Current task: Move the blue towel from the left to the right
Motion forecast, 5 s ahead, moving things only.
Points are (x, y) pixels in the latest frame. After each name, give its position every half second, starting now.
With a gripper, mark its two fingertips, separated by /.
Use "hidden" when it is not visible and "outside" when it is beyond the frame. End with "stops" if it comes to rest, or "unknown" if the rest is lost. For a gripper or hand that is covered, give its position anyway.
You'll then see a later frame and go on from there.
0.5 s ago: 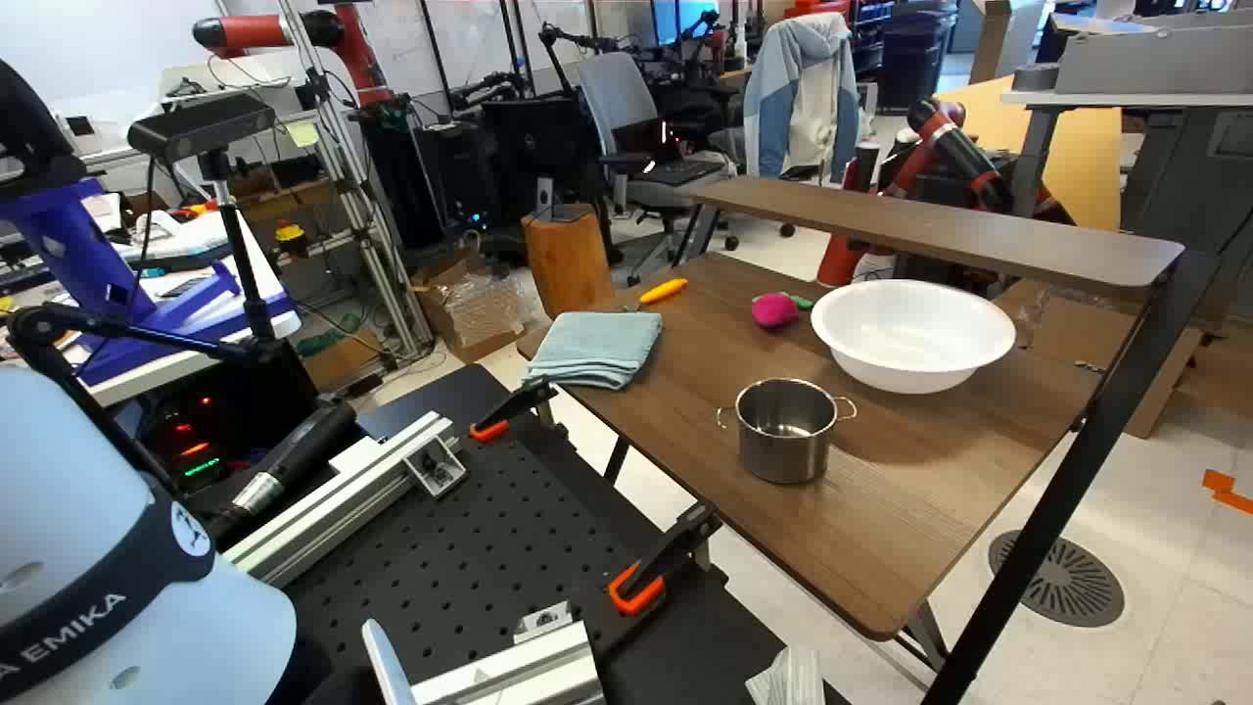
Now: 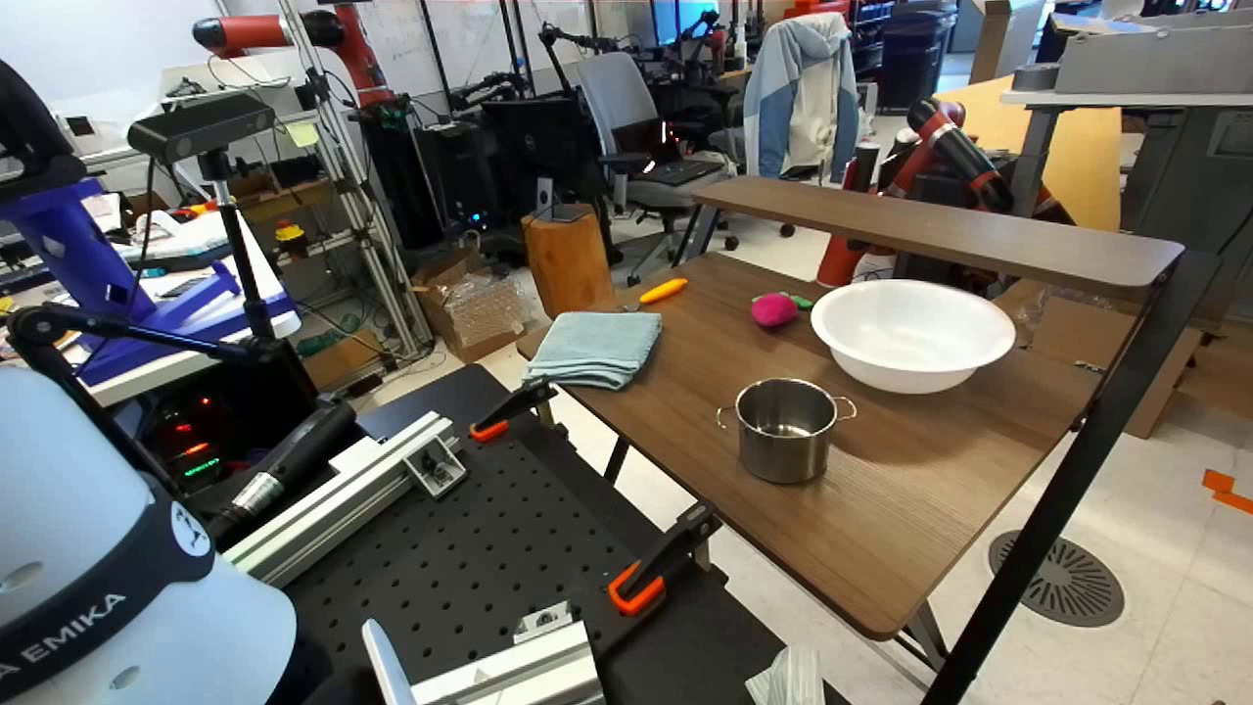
gripper: outside outside outside (740, 11)/(635, 38) (631, 182)/(562, 190) (619, 262)/(556, 270) (629, 274)/(566, 282) (623, 276)/(562, 283) (601, 304)/(542, 308) (613, 327)/(557, 327) (627, 335)/(572, 334)

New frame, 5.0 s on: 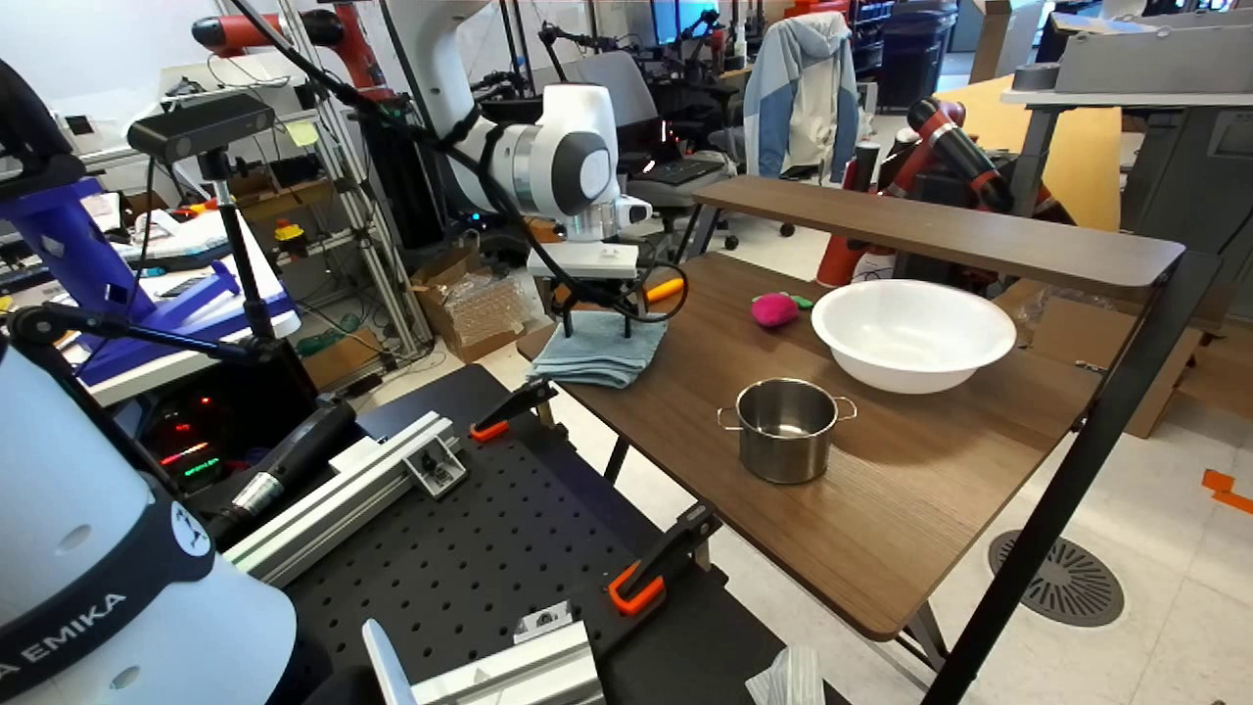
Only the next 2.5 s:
folded blue towel: (599, 349) (622, 356) (644, 364) (678, 379) (697, 386) (704, 387)
gripper: (627, 335)/(572, 334) (649, 343)/(594, 340) (678, 356)/(621, 350) (716, 372)/(656, 360) (745, 386)/(683, 367) (729, 359)/(665, 341)

